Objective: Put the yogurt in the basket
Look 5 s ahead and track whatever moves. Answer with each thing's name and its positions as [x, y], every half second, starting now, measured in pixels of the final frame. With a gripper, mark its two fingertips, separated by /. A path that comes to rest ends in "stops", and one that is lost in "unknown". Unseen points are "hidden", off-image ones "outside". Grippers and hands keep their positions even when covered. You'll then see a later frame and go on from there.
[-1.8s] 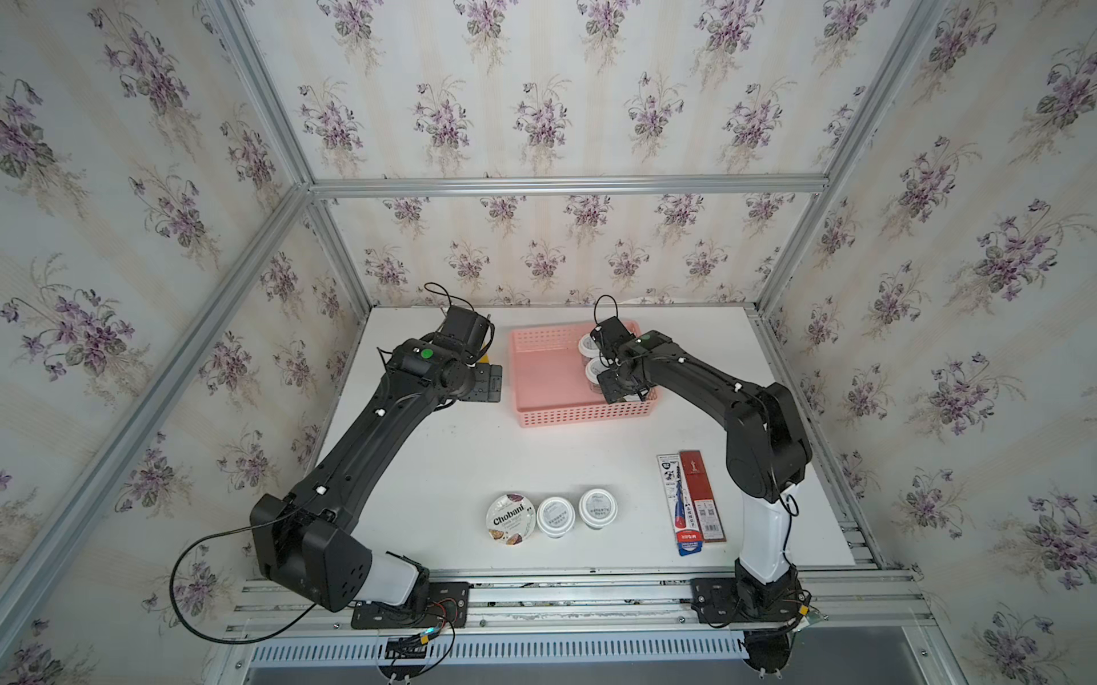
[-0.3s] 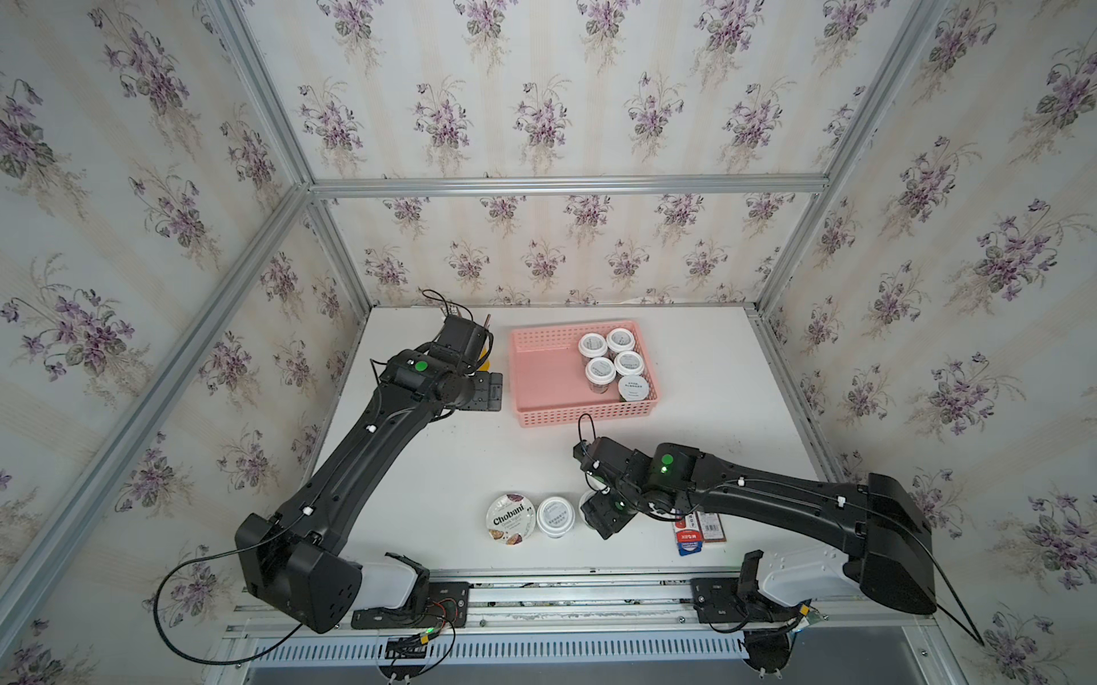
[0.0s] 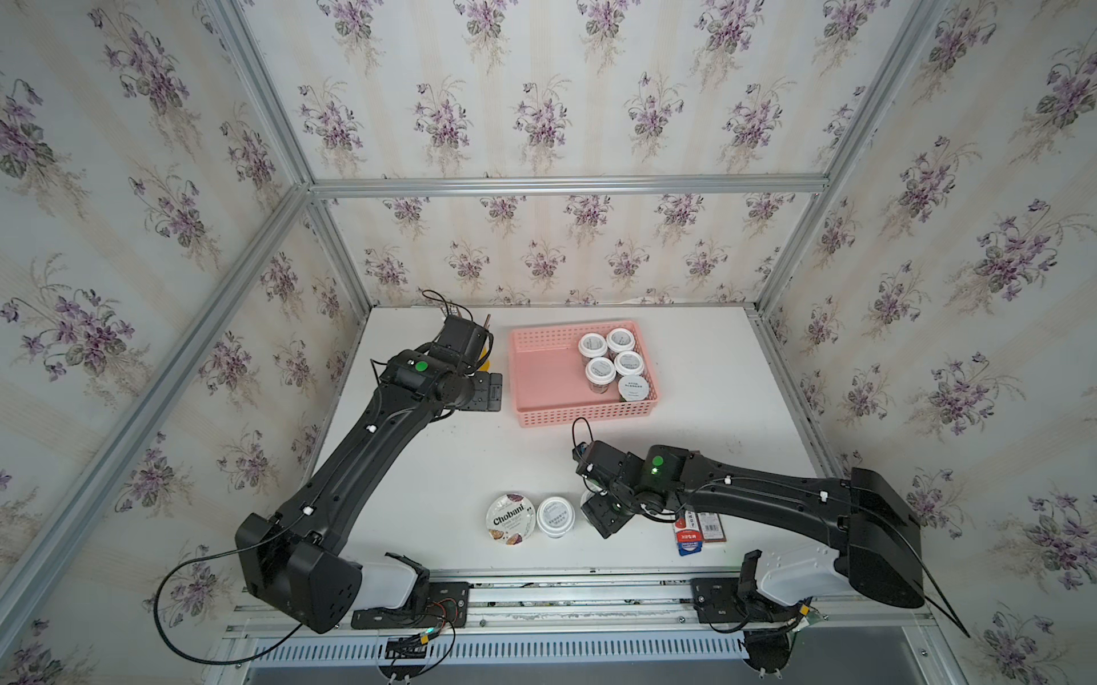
robot's right gripper: [591, 520]/[617, 496] [590, 500]/[616, 481] [577, 486]/[614, 465] [580, 488]/[615, 470] [581, 490]/[615, 472] [583, 490]/[613, 474] [579, 475]/[610, 459] [564, 421]/[595, 406] [542, 362]/[571, 348] stops

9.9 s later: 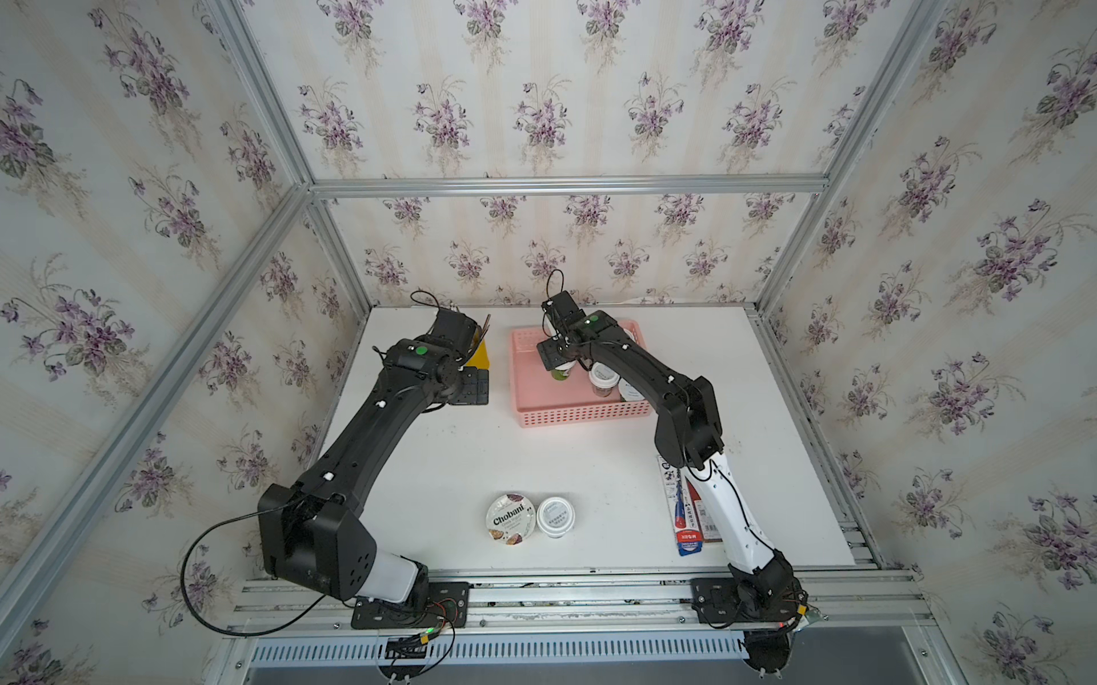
robot's right gripper: [546, 358]/[574, 346] [546, 365]/[571, 355] [549, 356]/[574, 345] [550, 362]/[575, 351] [548, 360]/[576, 348] [543, 343]/[573, 331] [563, 434]/[593, 411] [556, 528]/[585, 492] [538, 531]/[566, 498] [545, 527]/[570, 498] [549, 520]/[576, 492]

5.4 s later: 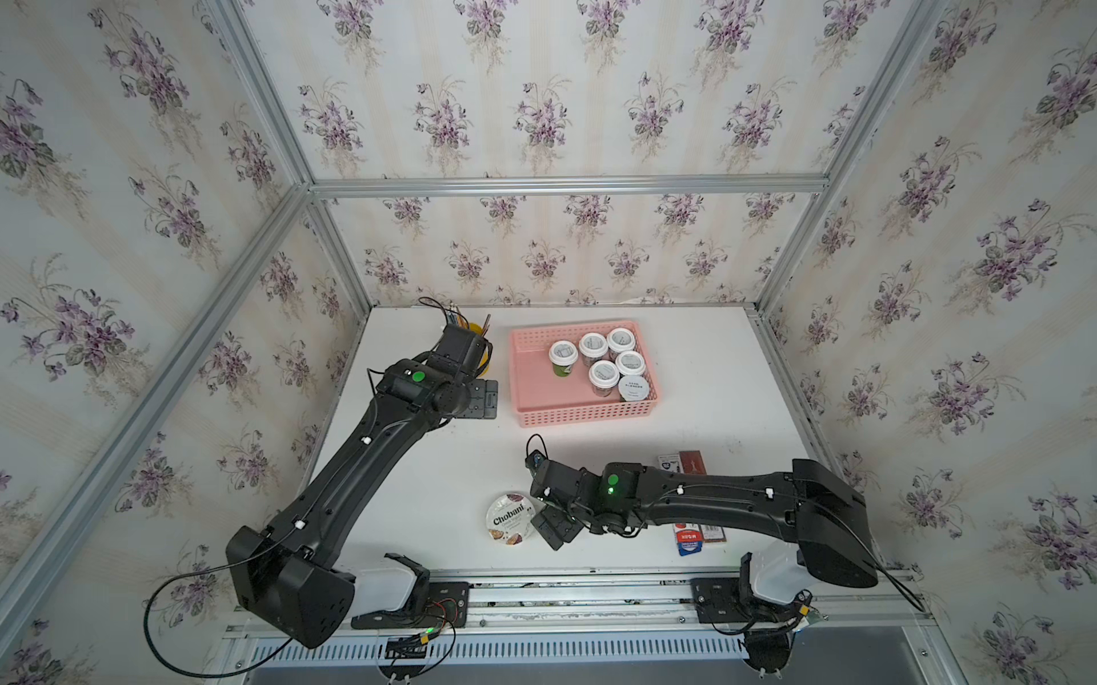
robot's right gripper: [541, 526]/[573, 492] [542, 525]/[573, 492] [545, 523]/[573, 493] [547, 522]/[574, 494] [549, 516]/[576, 489] [541, 442]/[571, 421] [537, 377]/[566, 360] [544, 382]/[572, 366] [551, 386]/[578, 371] stops

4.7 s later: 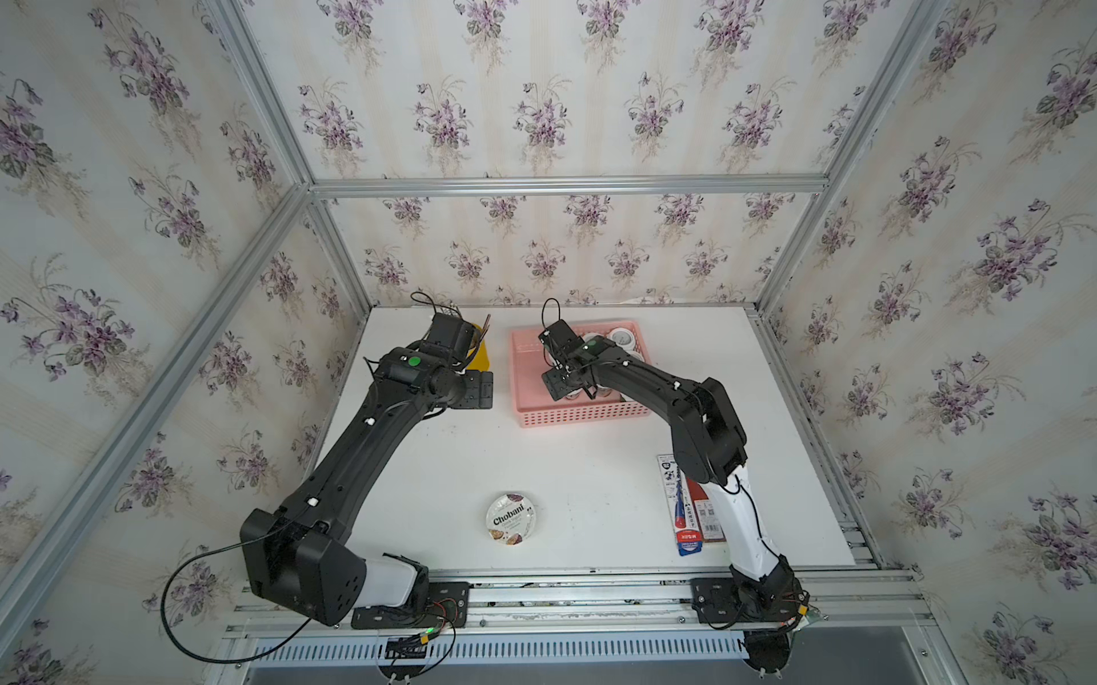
robot's left gripper: [439, 394]/[485, 393] [439, 394]/[485, 392] [439, 394]/[485, 392] [439, 393]/[485, 392] [438, 393]/[485, 392] [438, 393]/[484, 391] [437, 393]/[484, 391] [436, 393]/[483, 392] [436, 393]/[483, 392] [444, 419]/[490, 415] [469, 513]/[511, 497]
robot's right gripper: [555, 387]/[581, 373] [555, 388]/[584, 373] [554, 383]/[582, 369] [559, 383]/[585, 369] [559, 382]/[587, 367] [546, 364]/[578, 350] [545, 354]/[576, 341] [552, 353]/[582, 340] [553, 353]/[583, 341] [553, 368]/[586, 355] [538, 536]/[560, 499]

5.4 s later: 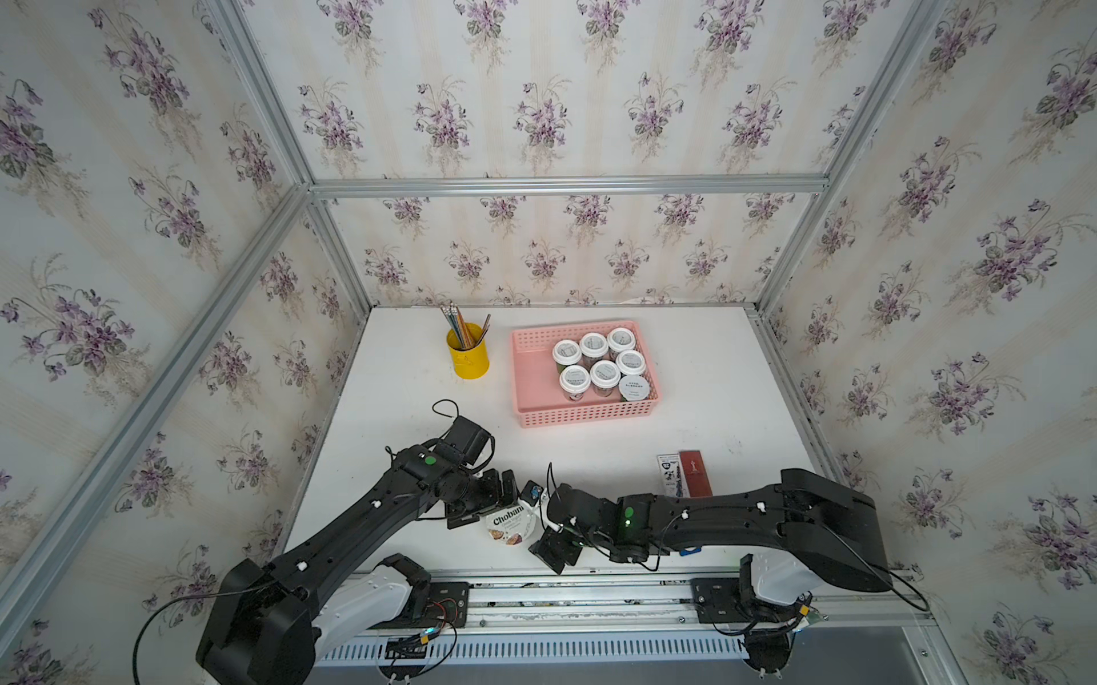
Chobani yogurt cup: [509, 519] [509, 497] stops
robot's left gripper: [483, 518]/[523, 502] [494, 504]/[530, 491] [486, 502]/[521, 491] [478, 481]/[514, 470] [473, 464]/[511, 453] [474, 465]/[511, 455] [472, 465]/[510, 455] [468, 464]/[507, 455] [467, 462]/[506, 453] [463, 461]/[503, 452] [460, 444]/[500, 436]
robot's right gripper: [531, 549]/[552, 509] [533, 504]/[559, 476] [539, 494]/[566, 468] [531, 487]/[553, 474] [528, 495]/[541, 491] [526, 490]/[535, 488] stops

